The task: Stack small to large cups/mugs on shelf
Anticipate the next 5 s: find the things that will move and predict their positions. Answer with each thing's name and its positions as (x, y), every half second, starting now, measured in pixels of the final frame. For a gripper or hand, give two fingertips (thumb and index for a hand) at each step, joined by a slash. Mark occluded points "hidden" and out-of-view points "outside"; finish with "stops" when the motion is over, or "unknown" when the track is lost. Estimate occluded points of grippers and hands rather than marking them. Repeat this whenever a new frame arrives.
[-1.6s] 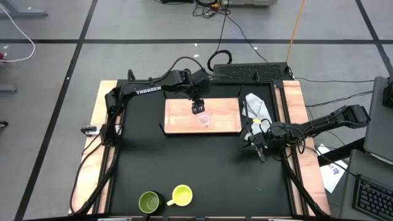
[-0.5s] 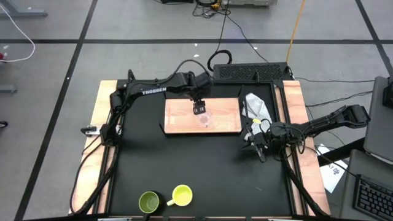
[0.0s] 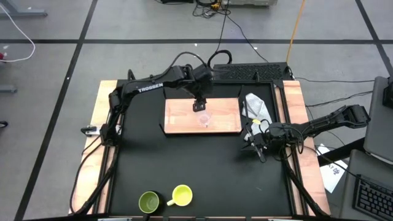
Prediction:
small clear cup: (204, 117) (204, 117) (204, 117) (204, 117) (204, 117) (203, 117) (203, 116) (199, 115) (194, 114) (189, 113) (184, 114)
left gripper: (204, 104)/(206, 99) (201, 105)/(203, 100) (200, 106)/(202, 102) (202, 109)/(204, 104) (202, 109)/(204, 105) (202, 109)/(203, 106) (202, 109)/(203, 107) (198, 108)/(199, 106) (193, 106)/(194, 104) (188, 106)/(188, 104) (182, 107)/(183, 105)

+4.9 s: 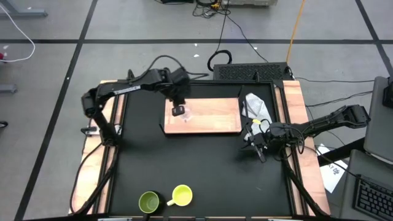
small clear cup: (185, 113) (181, 118) stops
left gripper: (183, 106)/(184, 104) (179, 111)/(180, 109) (179, 112)/(180, 110) (177, 114)/(178, 112) (178, 113)/(179, 111) (179, 113)/(179, 111) (178, 113)/(179, 110) (177, 114)/(178, 109) (177, 114)/(178, 108) (176, 114)/(178, 109) (174, 122)/(175, 117)

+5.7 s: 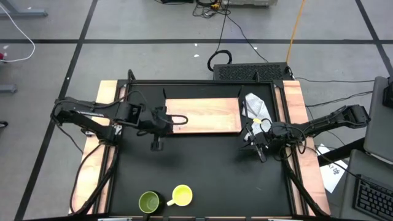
left gripper: (171, 133)/(172, 128) (169, 138)/(169, 135) (166, 143)/(166, 142) (164, 143)/(164, 142) (164, 143)/(164, 142) (164, 145)/(164, 144) (164, 149)/(164, 147) (169, 155)/(169, 154) (174, 164)/(175, 163) (174, 176)/(175, 174) (176, 181)/(178, 178)

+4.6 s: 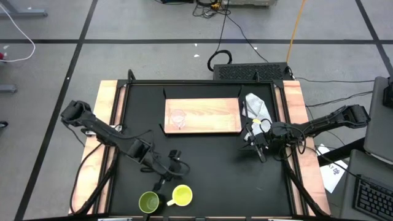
left gripper: (174, 179)/(176, 177) (176, 182)/(179, 179) (179, 184)/(182, 180) (182, 187)/(185, 182) (181, 188)/(185, 183) (180, 190)/(185, 184) (181, 192)/(187, 187) stops

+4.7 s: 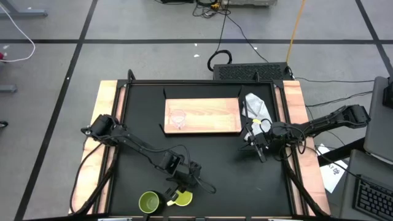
yellow mug: (181, 195) (184, 196) (189, 193) (189, 179) (187, 161) (190, 160) (195, 153) (201, 142) (204, 132) (204, 123) (204, 115)
left gripper: (182, 192)/(186, 187) (184, 191)/(186, 188) (187, 187)/(189, 184) (184, 172)/(186, 170) (181, 154)/(183, 152) (183, 151)/(185, 149) (189, 143)/(191, 141) (197, 132)/(199, 130) (202, 123)/(203, 120) (203, 115)/(204, 113) (203, 107)/(204, 105)
human hand: outside outside outside outside (65, 55)/(65, 62) (77, 12)/(77, 18) outside outside outside outside outside

